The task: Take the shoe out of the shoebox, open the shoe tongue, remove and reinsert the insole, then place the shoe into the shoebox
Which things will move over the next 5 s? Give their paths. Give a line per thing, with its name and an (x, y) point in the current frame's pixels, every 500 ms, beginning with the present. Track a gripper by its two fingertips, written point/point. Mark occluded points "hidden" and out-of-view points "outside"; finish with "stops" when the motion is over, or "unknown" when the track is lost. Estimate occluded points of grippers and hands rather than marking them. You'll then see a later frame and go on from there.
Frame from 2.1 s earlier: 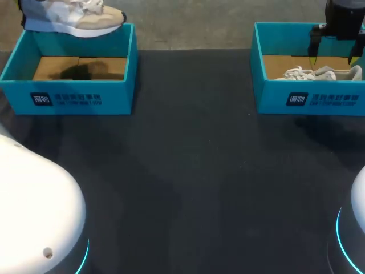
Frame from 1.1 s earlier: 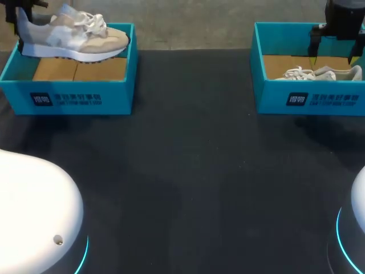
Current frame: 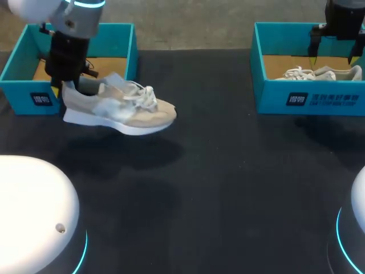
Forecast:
beige and white sneaker: (117, 106) (121, 112) (135, 133) (153, 153) (173, 167) (188, 173) (199, 177) (200, 180) stops
robot's left gripper: (66, 97)/(59, 95) (69, 101)/(62, 99) (76, 113)/(70, 111) (96, 140)/(89, 138) (117, 157)/(111, 156) (136, 164)/(130, 163) (150, 168)/(144, 167) (150, 172)/(144, 170) (159, 171)/(139, 167) (157, 158)/(125, 156) (141, 134)/(108, 142)

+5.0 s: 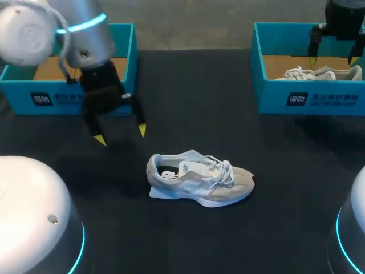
robot's left gripper: (141, 134)/(108, 142) (135, 133)/(105, 151) (131, 131)/(106, 155) (123, 140)/(104, 168) (121, 144)/(114, 172) (126, 146)/(116, 173) (129, 152)/(120, 176) (139, 151)/(133, 175) (128, 152)/(121, 176) (126, 156)/(118, 179) (135, 157)/(127, 180)

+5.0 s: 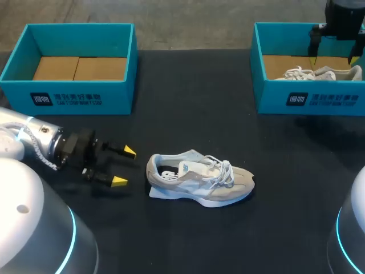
robot's left gripper: (135, 157)/(127, 180) (150, 160)/(144, 183) (158, 163)/(152, 186) (164, 166)/(158, 190) (169, 168)/(165, 191) (173, 168)/(169, 191) stops
robot's right gripper: (315, 63)/(347, 63) (315, 63)/(347, 63) (315, 63)/(347, 63) (315, 63)/(347, 63) (315, 63)/(347, 63) (315, 63)/(347, 63) (315, 63)/(347, 63) (314, 61)/(347, 60) (294, 63)/(328, 64) (263, 86)/(297, 90) (256, 93)/(289, 98)

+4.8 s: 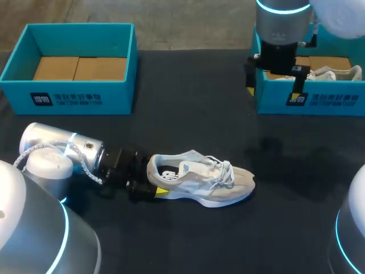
robot's right gripper: (256, 93)/(289, 98) (256, 93)/(289, 98) (236, 103)/(270, 107) (208, 122)/(242, 127) (203, 123)/(237, 127) (187, 141)/(222, 141) (174, 159)/(207, 154) (167, 167)/(199, 159) (169, 173)/(199, 162) (175, 174)/(203, 162) (180, 174)/(206, 161)

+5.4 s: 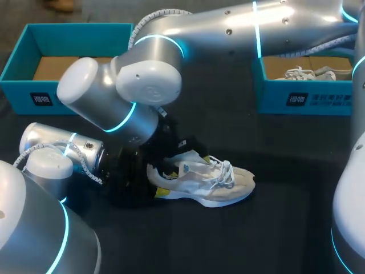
robot's right gripper: (182, 174)/(208, 161) (190, 173)/(217, 161) (190, 170)/(216, 160) (200, 165)/(210, 162) (201, 163)/(202, 163) (212, 160)/(212, 160) (227, 157)/(228, 157) (238, 159)/(239, 159) (244, 164)/(245, 165) (243, 163)/(253, 170) (222, 143)/(253, 159)

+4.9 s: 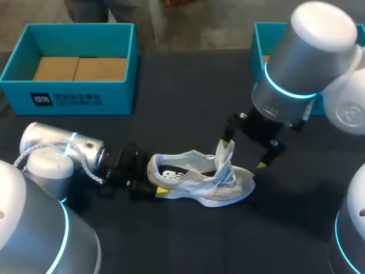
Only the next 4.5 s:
robot's right gripper: (227, 147)/(255, 163) (204, 129)/(233, 141) (189, 131)/(194, 131) (175, 142)/(175, 142) (172, 142)/(172, 142) (165, 152)/(165, 152) (168, 156)/(168, 156) (175, 157)/(175, 157) (179, 164)/(179, 164) (190, 169)/(190, 169)

